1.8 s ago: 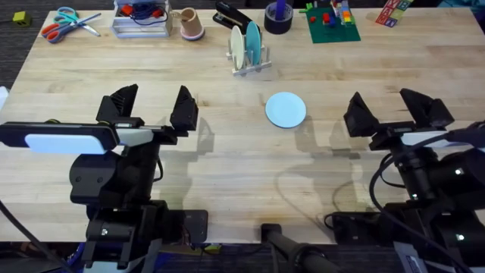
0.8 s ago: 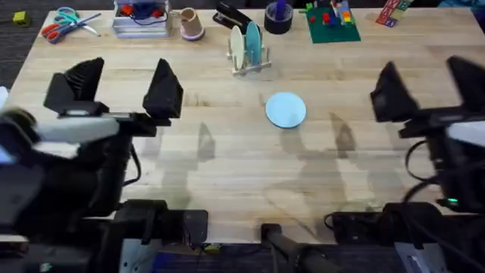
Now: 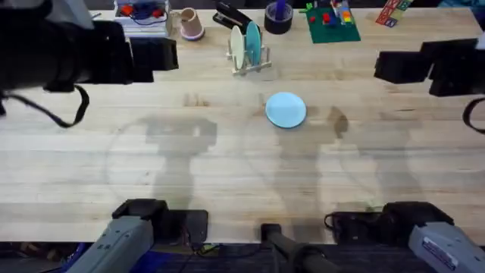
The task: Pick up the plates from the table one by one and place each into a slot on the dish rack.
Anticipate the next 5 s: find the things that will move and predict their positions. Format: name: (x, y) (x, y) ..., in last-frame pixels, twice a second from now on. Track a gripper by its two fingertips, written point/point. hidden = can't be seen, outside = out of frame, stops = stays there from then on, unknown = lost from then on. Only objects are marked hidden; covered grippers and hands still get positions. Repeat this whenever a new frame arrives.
robot's left gripper: (107, 55)/(161, 54) (122, 61)/(167, 60) (181, 51)/(181, 51) (239, 29)/(239, 29) (282, 39)/(282, 39) (280, 71)/(280, 71) (284, 83)/(284, 83) (289, 97)/(289, 97) (281, 107)/(281, 107) stops
robot's right gripper: (384, 62)/(435, 59) (378, 66)/(426, 64) (378, 66)/(426, 64) (378, 66)/(426, 64) (378, 66)/(426, 64) (375, 68)/(422, 65) stops

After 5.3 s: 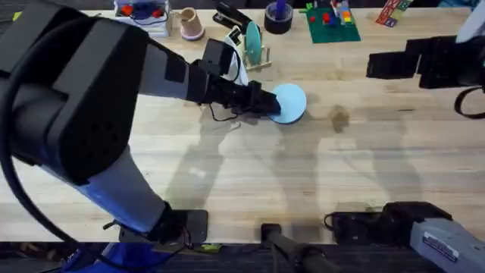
light blue plate: (286, 104) (286, 104) (286, 104) (286, 104) (286, 103) (286, 103) (284, 102) (289, 99) (310, 74) (334, 38) (341, 17)
robot's left gripper: (279, 109)/(279, 109) (279, 109)/(279, 109) (279, 109)/(279, 109) (279, 109)/(279, 109) (279, 109)/(279, 109) (279, 109)/(279, 109) (278, 109)/(278, 109) (277, 105)/(277, 105) (264, 82)/(264, 82) (217, 91)/(217, 91) (184, 56)/(184, 56)
robot's right gripper: (375, 67)/(422, 64) (354, 72)/(394, 71) (322, 81)/(350, 83) (304, 89)/(325, 93) (289, 97)/(307, 100) (284, 99)/(300, 101) (292, 101)/(292, 101) (292, 101)/(292, 101) (317, 76)/(317, 76) (350, 36)/(350, 36) (351, 7)/(351, 7)

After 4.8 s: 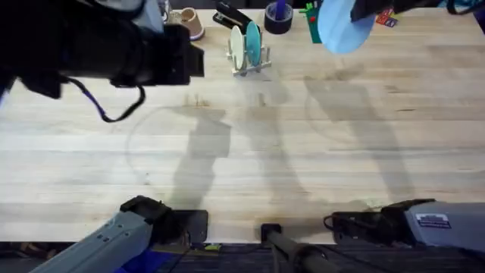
light blue plate: (346, 20) (333, 12) (306, 3) (289, 2) (275, 3) (260, 5) (255, 11) (252, 22) (250, 29) (249, 36) (248, 40)
robot's left gripper: (192, 68)/(192, 68) (159, 55)/(205, 57) (156, 53)/(208, 55) stops
robot's right gripper: (357, 16)/(357, 16) (345, 7)/(345, 7) outside outside outside outside (263, 2)/(263, 2) (260, 11)/(260, 11) (257, 21)/(257, 21) (256, 31)/(256, 31) (254, 34)/(254, 34)

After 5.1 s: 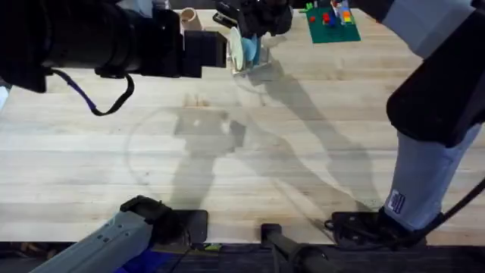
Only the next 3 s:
robot's right gripper: (253, 34)/(253, 34) (253, 39)/(253, 39) (252, 40)/(254, 39) (250, 40)/(255, 39) (255, 44)/(265, 41) (256, 28)/(295, 12) (288, 31)/(332, 13)

